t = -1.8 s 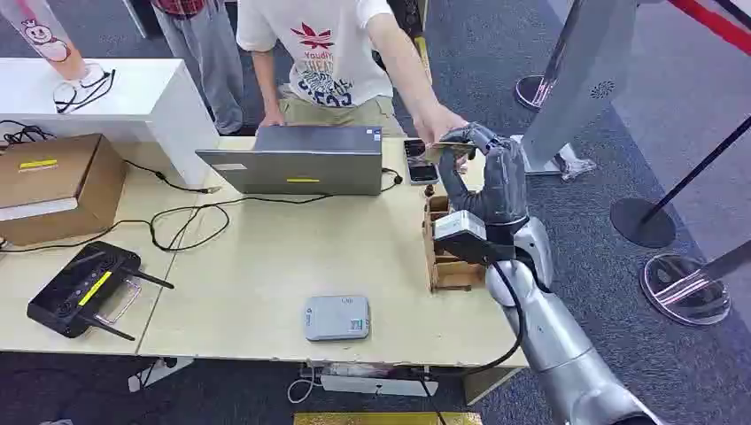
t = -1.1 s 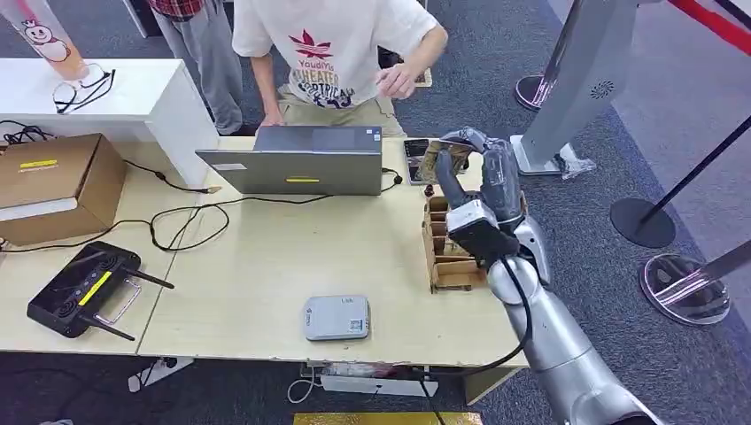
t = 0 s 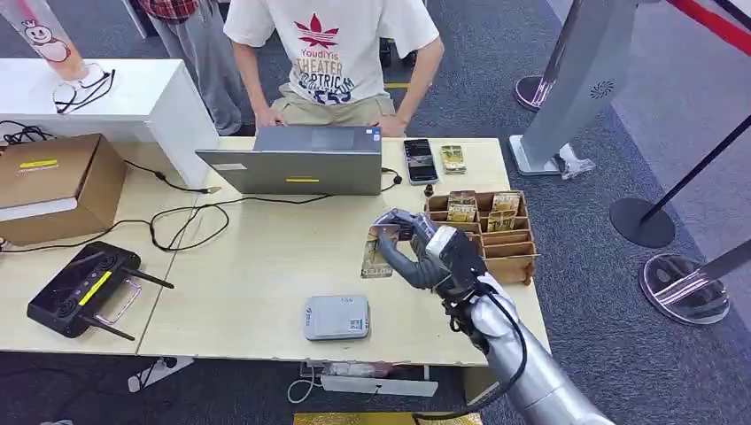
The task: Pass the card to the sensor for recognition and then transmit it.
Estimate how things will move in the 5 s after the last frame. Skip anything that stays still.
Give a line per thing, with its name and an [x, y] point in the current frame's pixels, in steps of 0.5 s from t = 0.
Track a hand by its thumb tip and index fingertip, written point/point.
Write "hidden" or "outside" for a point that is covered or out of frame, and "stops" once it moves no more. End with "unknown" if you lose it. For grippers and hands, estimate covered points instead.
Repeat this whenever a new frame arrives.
beige printed card: [379, 251] [364, 268] [357, 291] [353, 306] [349, 301] [348, 293] [350, 291] [354, 294] [358, 298] [359, 306] [358, 313]
five-fingered robot hand: [383, 236]/[375, 225] [364, 252]/[360, 243] [355, 277]/[352, 267] [349, 291]/[348, 282] [344, 284]/[344, 276] [344, 277]/[344, 270] [345, 276]/[345, 269] [349, 280]/[349, 273] [354, 284]/[352, 276] [354, 293]/[353, 285] [352, 301]/[351, 292]

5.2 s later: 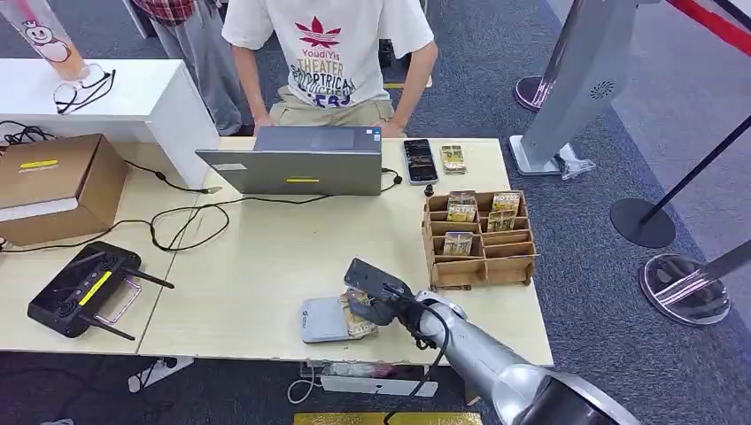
beige printed card: [357, 315] [356, 316] [354, 319] [353, 322] [354, 322] [365, 317] [370, 266] [375, 215] [389, 164] [409, 102] [418, 96]
five-fingered robot hand: [351, 303]/[350, 294] [349, 304]/[349, 295] [347, 307]/[348, 297] [345, 310]/[347, 299] [347, 309]/[349, 299] [358, 304]/[358, 295] [367, 253]/[367, 242] [376, 201]/[376, 189] [394, 151]/[396, 135] [416, 93]/[417, 74] [420, 91]/[421, 71]
human hand on the right: [377, 126]/[385, 137] [377, 126]/[385, 137] [377, 127]/[384, 139] [378, 128]/[383, 140] [378, 128]/[383, 140] [379, 127]/[384, 139] [379, 126]/[384, 138] [378, 126]/[384, 138] [369, 116]/[371, 125] [390, 104]/[394, 120] [395, 114]/[405, 120]

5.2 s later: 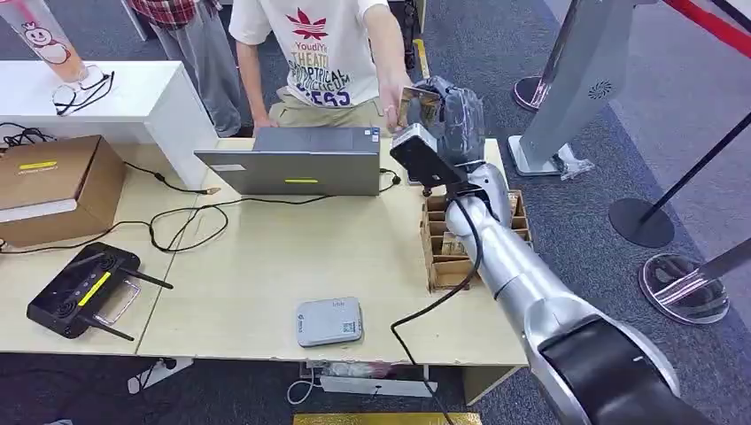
beige printed card: [419, 108] [412, 101] [407, 96] hidden [489, 161] [489, 161] [489, 161] [490, 161] [490, 161] [488, 159] [481, 158]
five-fingered robot hand: [417, 105]/[418, 86] [400, 135]/[411, 81] [387, 144]/[418, 63] [407, 150]/[458, 64] [467, 202]/[511, 130] [518, 252]/[545, 198] [523, 252]/[534, 211] [522, 259]/[531, 224] [521, 267]/[527, 237] [521, 267]/[527, 242] [523, 261]/[532, 239]
human hand on the right: [392, 123]/[407, 121] [404, 108]/[423, 106] [434, 111]/[453, 114] [473, 138]/[486, 143] [481, 152]/[493, 146] [482, 153]/[493, 146] [482, 153]/[493, 146] [483, 153]/[493, 146] [483, 153]/[494, 146] [482, 148]/[493, 144] [463, 136]/[475, 136]

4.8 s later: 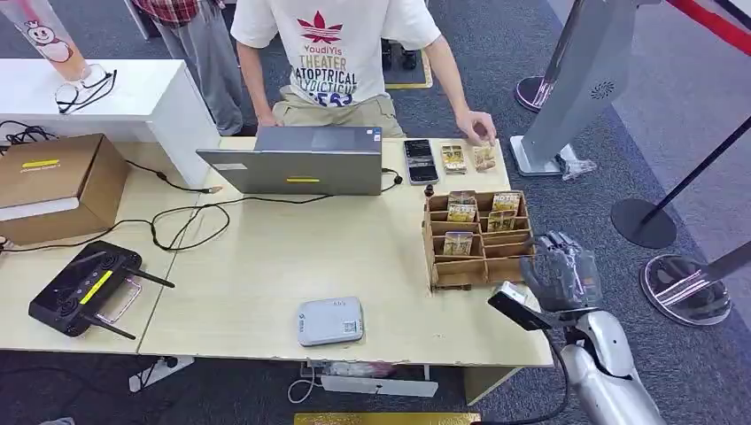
yellow printed card: [523, 256] [523, 256] [523, 256] [523, 256] [523, 256] [523, 256] [523, 255] [522, 257] [522, 252] [523, 238] [525, 210]
five-fingered robot hand: [523, 261]/[532, 239] [523, 261]/[532, 239] [527, 263]/[533, 244] [528, 264]/[533, 243] [529, 265]/[533, 242] [526, 265]/[531, 242] [529, 263]/[530, 248] [534, 260]/[531, 249] [535, 252]/[532, 241] [539, 236]/[535, 226] [543, 210]/[540, 199]
human hand on the right: [479, 142]/[492, 141] [439, 128]/[449, 128] [385, 131]/[394, 137] [385, 131]/[394, 137] [385, 131]/[394, 137] [385, 131]/[394, 137] [385, 131]/[394, 137] [385, 131]/[394, 137] [385, 131]/[394, 137] [385, 131]/[394, 137] [385, 122]/[394, 129]

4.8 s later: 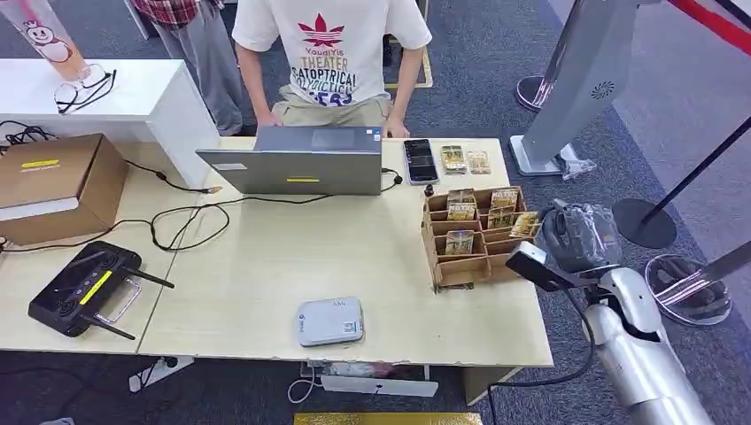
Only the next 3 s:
yellow printed card: [527, 224] [522, 190] [512, 156] [477, 126] [434, 100] [415, 112] [394, 87]
five-fingered robot hand: [544, 224]/[541, 214] [542, 189]/[538, 178] [533, 155]/[529, 143] [497, 125]/[494, 111] [453, 96]/[449, 80] [435, 110]/[432, 95] [429, 127]/[438, 79]
human hand on the right: [385, 131]/[394, 137] [385, 108]/[394, 116] [394, 93]/[408, 103] [427, 102]/[462, 115] [421, 92]/[439, 89] [404, 107]/[419, 102] [388, 92]/[400, 87]

